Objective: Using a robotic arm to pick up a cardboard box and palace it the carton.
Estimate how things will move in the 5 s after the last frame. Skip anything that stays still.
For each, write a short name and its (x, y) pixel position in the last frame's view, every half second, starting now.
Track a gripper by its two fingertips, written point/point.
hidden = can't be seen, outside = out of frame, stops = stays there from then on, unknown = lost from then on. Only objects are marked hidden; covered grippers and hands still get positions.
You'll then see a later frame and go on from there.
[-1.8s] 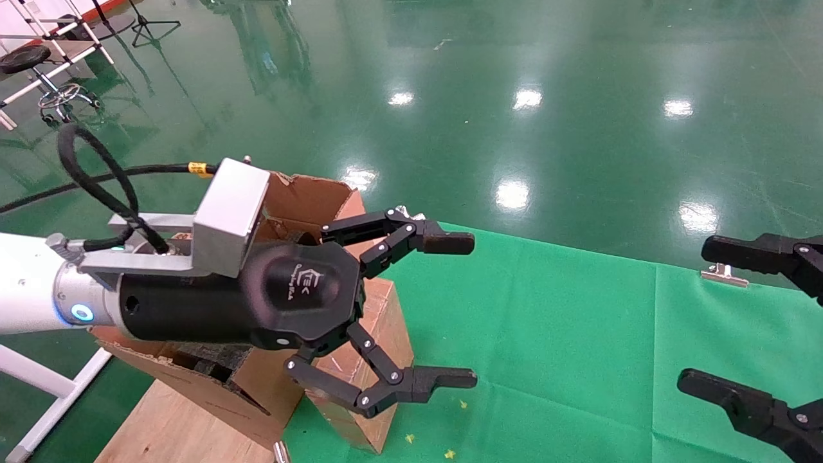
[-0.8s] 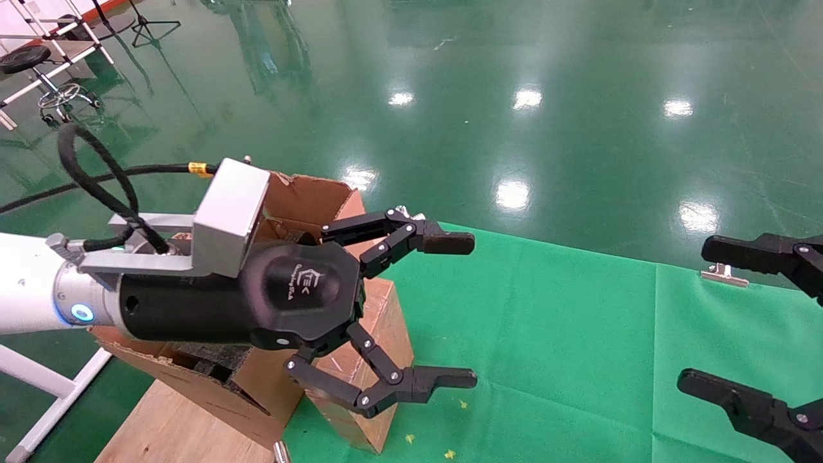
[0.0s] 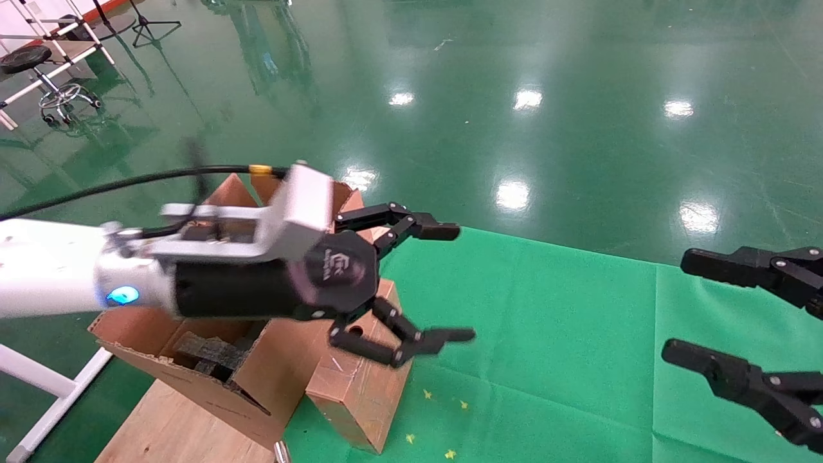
small cardboard box: (360, 363) (360, 363) (360, 363) (360, 363) (359, 362) (358, 362) (358, 361) (361, 282) (335, 196) (247, 150) (181, 238)
robot's left gripper: (468, 354)/(464, 267) (432, 295)/(419, 235) (385, 300)/(361, 257) (388, 330)/(359, 291) (384, 364)/(359, 319) (383, 364)/(358, 318) (383, 362)/(361, 323) (388, 320)/(374, 298) (358, 162)/(350, 154) (247, 128)/(239, 120) (196, 214)/(189, 207)

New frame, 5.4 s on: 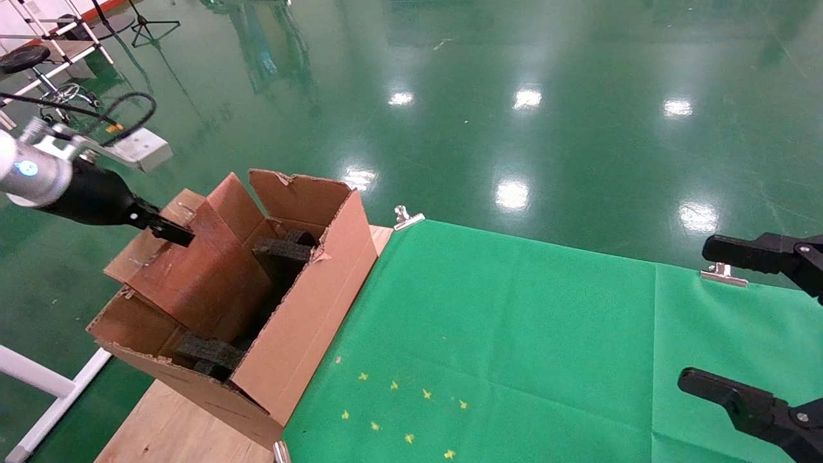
small cardboard box: (192, 270) (206, 288) (199, 284) (211, 299) (223, 315) (233, 315) (242, 311) (251, 320) (260, 333) stops
robot's left gripper: (201, 239)/(194, 232) (216, 251)/(209, 245) (203, 252)/(195, 246) (207, 275)/(200, 269) (225, 290)/(218, 285) (236, 288)/(229, 283) (237, 278)/(225, 269) (253, 232)/(227, 217) (276, 219)/(244, 199) (344, 230)/(317, 205) (405, 246)/(382, 210)

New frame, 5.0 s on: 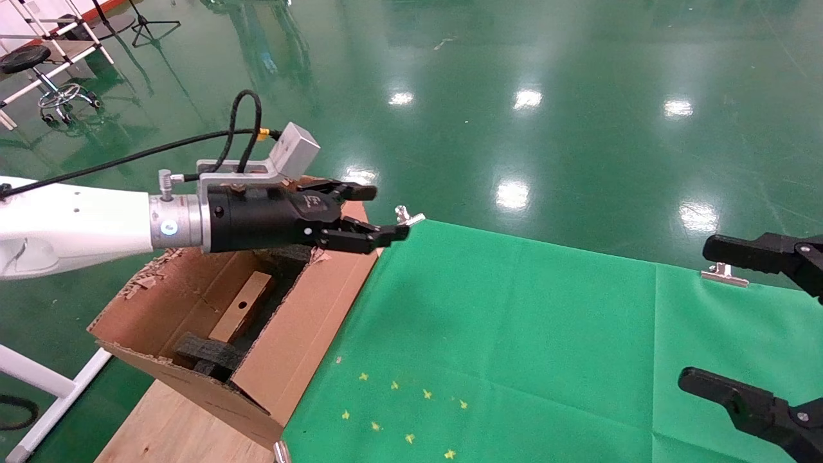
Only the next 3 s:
robot's left gripper: (405, 246)/(382, 210) (450, 291)/(437, 228) (463, 402)/(470, 284) (461, 420)/(472, 294) (463, 409)/(471, 288) stops

